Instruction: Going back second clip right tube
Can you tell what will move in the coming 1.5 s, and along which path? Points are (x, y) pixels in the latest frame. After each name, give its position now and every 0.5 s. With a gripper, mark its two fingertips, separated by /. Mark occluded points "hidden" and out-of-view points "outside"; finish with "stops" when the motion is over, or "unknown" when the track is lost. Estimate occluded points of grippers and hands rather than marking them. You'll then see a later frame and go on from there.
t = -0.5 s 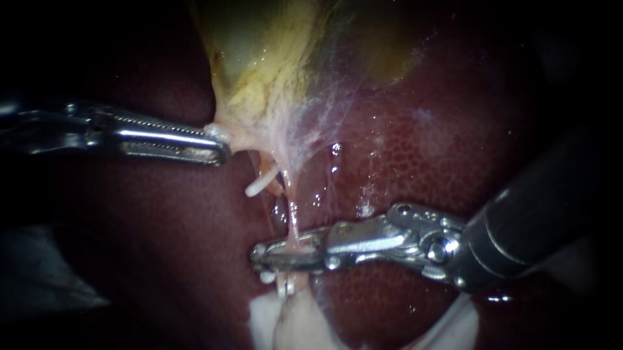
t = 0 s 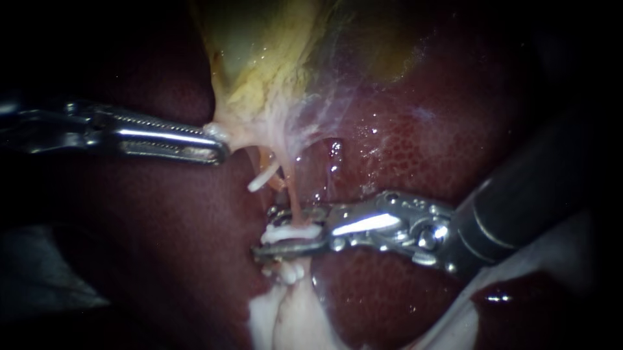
right gripper: (270, 212)/(254, 254) (304, 195)/(289, 243) (347, 182)/(338, 238) (390, 169)/(387, 233)

